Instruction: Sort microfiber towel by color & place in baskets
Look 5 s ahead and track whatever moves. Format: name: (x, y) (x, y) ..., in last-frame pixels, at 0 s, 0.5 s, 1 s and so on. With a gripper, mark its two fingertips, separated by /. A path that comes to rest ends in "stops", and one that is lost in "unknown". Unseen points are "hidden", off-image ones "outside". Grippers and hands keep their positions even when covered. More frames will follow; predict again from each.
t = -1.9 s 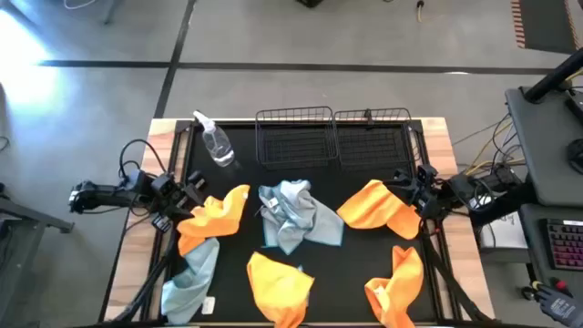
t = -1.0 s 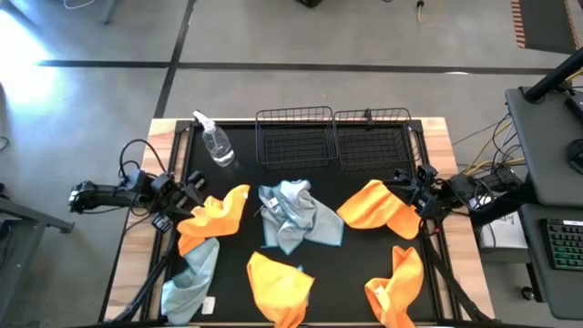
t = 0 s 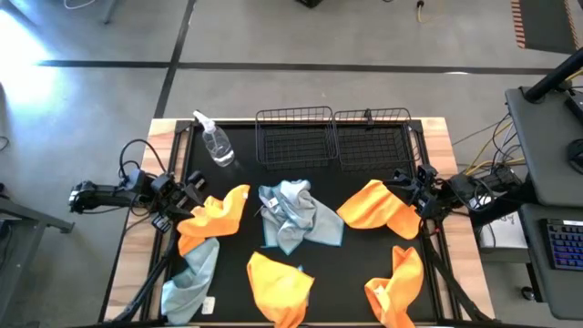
left gripper: (194, 216)/(205, 204) (194, 216)/(205, 204) (194, 216)/(205, 204) (194, 216)/(205, 204) (194, 216)/(205, 204) (194, 216)/(205, 204) (201, 199)/(208, 186) (203, 157)/(204, 150) (197, 152)/(198, 147) (192, 137)/(190, 130) (202, 124)/(198, 117)
right gripper: (383, 184)/(387, 180) (383, 184)/(387, 180) (383, 184)/(387, 180) (383, 183)/(387, 179) (383, 179)/(386, 175) (382, 178)/(385, 174) (382, 178)/(385, 174) (385, 168)/(389, 163) (385, 167)/(389, 162) (399, 166)/(402, 160) (394, 157)/(396, 152)

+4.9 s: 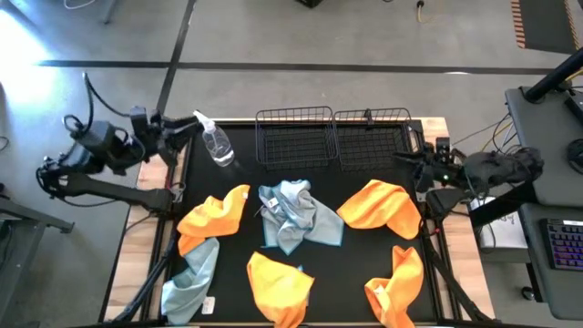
left gripper: (202, 126)/(198, 118) (202, 118)/(200, 111) (220, 115)/(213, 108) (224, 134)/(220, 126) (230, 156)/(229, 146) (239, 178)/(241, 167) (255, 192)/(257, 179) (269, 196)/(271, 182) (279, 197)/(281, 182) (285, 198)/(286, 184) (290, 198)/(290, 185)
right gripper: (393, 158)/(394, 153) (399, 153)/(401, 148) (404, 152)/(406, 147) (410, 148)/(411, 142) (413, 146)/(414, 139) (413, 146)/(414, 139) (413, 146)/(414, 140) (411, 148)/(413, 141) (410, 150)/(412, 143) stops

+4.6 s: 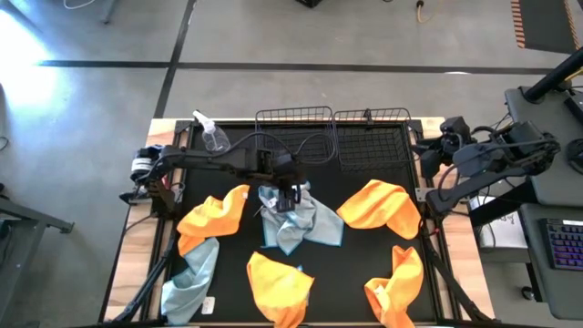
grey-blue microfiber towel: (289, 212) (289, 212) (289, 212) (289, 212) (289, 211) (299, 199) (310, 186) (321, 173) (304, 136) (292, 126) (292, 134)
left gripper: (286, 198)/(287, 184) (291, 198)/(290, 185) (296, 198)/(294, 185) (297, 197)/(295, 186) (294, 191)/(293, 188) (301, 179)/(300, 175) (308, 166)/(307, 163) (315, 154)/(314, 150) (303, 118)/(301, 114) (291, 110)/(289, 106) (288, 118)/(286, 114)

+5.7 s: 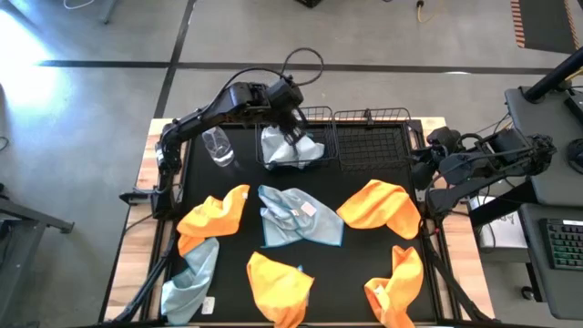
left gripper: (291, 138)/(281, 128) (288, 177)/(285, 162) (293, 189)/(290, 174) (298, 201)/(296, 186) (303, 212)/(301, 197) (307, 218)/(306, 202) (307, 220)/(307, 207) (308, 220)/(308, 212) (309, 219)/(309, 215) stops
right gripper: (406, 159)/(408, 153) (406, 159)/(408, 153) (406, 160)/(408, 153) (406, 160)/(407, 154) (405, 161)/(406, 155) (401, 165)/(403, 159) (400, 167)/(402, 162) stops

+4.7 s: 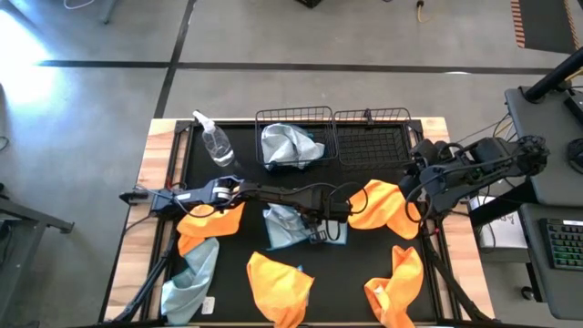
light blue towel with white tag: (302, 220) (303, 220) (302, 221) (304, 217) (311, 210) (314, 197) (311, 173) (307, 149) (298, 121) (297, 109) (298, 126)
left gripper: (311, 219)/(311, 215) (312, 215)/(312, 211) (312, 210)/(311, 207) (311, 202)/(310, 199) (309, 192)/(308, 188) (309, 176)/(308, 172) (308, 148)/(306, 144) (306, 119)/(304, 116) (301, 89)/(299, 85) (300, 78)/(298, 74) (301, 83)/(295, 75)

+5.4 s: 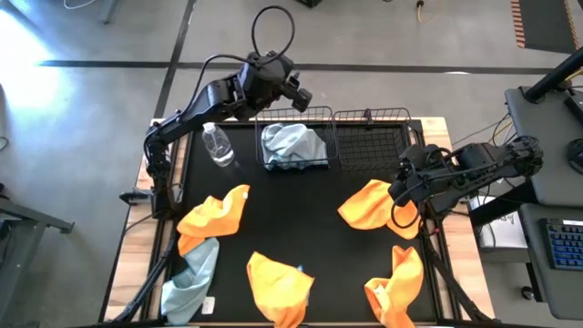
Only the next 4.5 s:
left gripper: (302, 89)/(292, 77) (293, 122)/(287, 109) (284, 156)/(281, 141) (260, 172)/(259, 158) (240, 179)/(241, 165) (217, 183)/(218, 169) (202, 192)/(205, 179) (206, 205)/(210, 192) (214, 214)/(219, 200) (215, 220)/(221, 207)
right gripper: (393, 179)/(394, 173) (393, 179)/(394, 173) (393, 179)/(394, 173) (389, 181)/(391, 175) (384, 185)/(386, 177) (379, 188)/(381, 180) stops

